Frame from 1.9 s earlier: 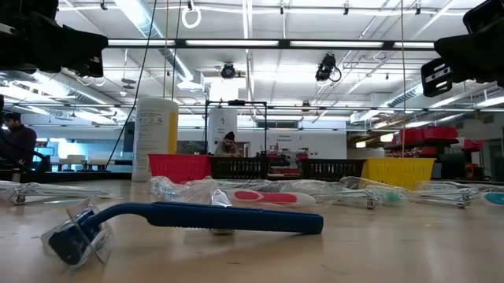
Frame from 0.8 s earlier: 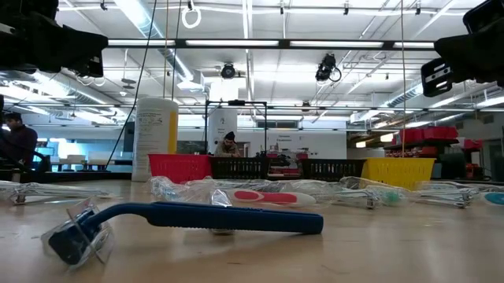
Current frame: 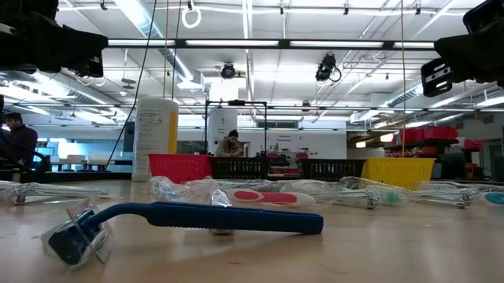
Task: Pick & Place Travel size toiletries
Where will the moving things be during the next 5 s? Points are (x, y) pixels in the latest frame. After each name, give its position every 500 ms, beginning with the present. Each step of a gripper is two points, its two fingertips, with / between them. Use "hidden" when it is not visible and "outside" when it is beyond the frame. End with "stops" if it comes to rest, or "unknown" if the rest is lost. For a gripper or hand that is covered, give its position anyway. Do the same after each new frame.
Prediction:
wrapped white and blue toothbrush: (214, 188) (214, 188) (214, 188) (214, 188) (214, 188) (214, 188) (214, 188) (214, 188) (214, 188) (218, 188) (216, 177)
robot's left gripper: (107, 42)/(105, 41) (103, 3)/(101, 2) outside outside (139, 16)/(139, 8) (171, 44)/(173, 35) (173, 157)/(164, 160) (189, 157)/(176, 163) (173, 172)/(156, 178) (176, 176)/(158, 181) (169, 200)/(153, 204)
robot's right gripper: (437, 47)/(437, 47) (437, 47)/(437, 47) (437, 47)/(437, 47) (434, 31)/(434, 31) (398, 37)/(398, 37) (396, 37)/(394, 41) (403, 32)/(391, 44) (367, 73)/(360, 84) (332, 91)/(328, 101) (312, 106)/(310, 113) (311, 100)/(308, 107)

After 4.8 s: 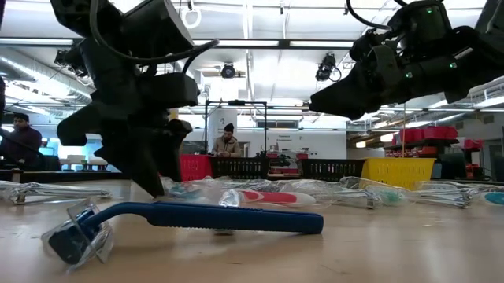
wrapped white and blue toothbrush: (220, 189) (209, 161) (198, 132) (195, 128) (197, 139) (197, 153) (197, 160) stops
wrapped metal nail clipper: (227, 211) (234, 211) (241, 211) stops
wrapped red and white toothbrush: (249, 195) (255, 194) (261, 192) stops
robot's left gripper: (175, 197)/(156, 205) (159, 204)/(153, 205) (156, 158)/(153, 158) (190, 127)/(194, 127) (186, 142)/(190, 142) (186, 146)/(194, 145) (209, 130)/(217, 127) (216, 120)/(220, 114) (215, 118)/(219, 113) (216, 117)/(220, 113) (219, 112)/(223, 108)
robot's right gripper: (311, 99)/(308, 107) (311, 101)/(308, 108) (313, 108)/(310, 115) (312, 105)/(309, 112) (312, 103)/(309, 110) (309, 106)/(309, 113) (281, 113)/(282, 120) (275, 166)/(277, 165) (283, 173)/(283, 169) (283, 178)/(283, 174) (282, 192)/(282, 188)

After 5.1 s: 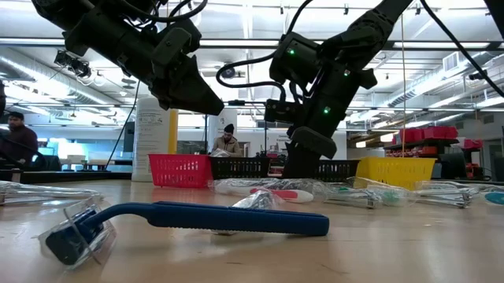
dark disposable razor: hidden hidden hidden (295, 139) (240, 108) (245, 152) hidden hidden hidden hidden hidden
robot's left gripper: (220, 112)/(223, 107) (220, 111)/(224, 107) (220, 111)/(224, 107) (218, 111)/(223, 108) (203, 121)/(208, 121) (195, 129)/(200, 130) (195, 130)/(200, 130) (194, 138)/(197, 135) stops
robot's right gripper: (282, 192)/(282, 188) (285, 193)/(284, 192) (291, 193)/(290, 191) (311, 139)/(311, 139) (249, 118)/(252, 119) (256, 159)/(259, 161) (248, 151)/(254, 153) (323, 148)/(324, 148) (370, 156)/(365, 157) (394, 162)/(390, 163) (421, 165)/(423, 166)

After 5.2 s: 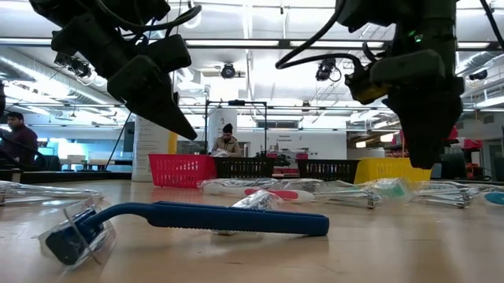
wrapped metal nail clipper: (441, 197) (409, 171) (377, 146) (345, 120) (332, 152) (329, 164) hidden hidden hidden hidden hidden
robot's left gripper: (196, 137)/(194, 137) (195, 137)/(194, 137) (196, 137)/(194, 137) (198, 134)/(199, 132) (202, 130)/(206, 124) (201, 129)/(205, 123) (198, 127)/(202, 121) (198, 123)/(200, 115) (205, 113)/(203, 111) (229, 75)/(225, 76) (236, 75)/(236, 77)
robot's right gripper: (424, 165)/(431, 166) (442, 202)/(450, 202) (445, 199)/(445, 199) (350, 124)/(351, 122) (326, 161)/(327, 159) (321, 169)/(323, 166) (309, 145)/(312, 142) (444, 109)/(437, 125) outside outside outside

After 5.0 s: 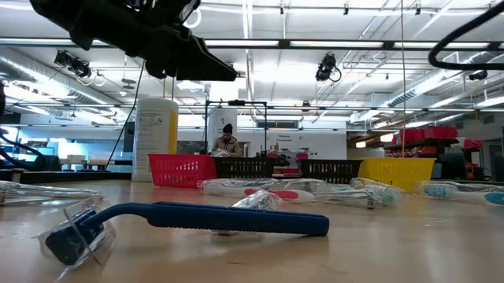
small white toiletry tube: hidden hidden hidden (477, 150) (395, 146) (374, 137) hidden hidden hidden hidden hidden
robot's left gripper: (236, 75)/(236, 77) (237, 77)/(237, 79) (236, 78)/(237, 78) (236, 79)/(238, 77) (228, 97)/(231, 91) (219, 106)/(223, 98) (216, 103)/(220, 92) (214, 101)/(219, 91) (214, 101)/(219, 91) (215, 100)/(216, 94) (228, 143)/(224, 145)
robot's right gripper: outside outside outside (468, 151)/(476, 156) (372, 148)/(379, 147) (369, 127)/(374, 125) (372, 159)/(375, 156) (374, 167)/(377, 164) (375, 158)/(379, 155) (376, 143)/(377, 146) (338, 100)/(337, 111)

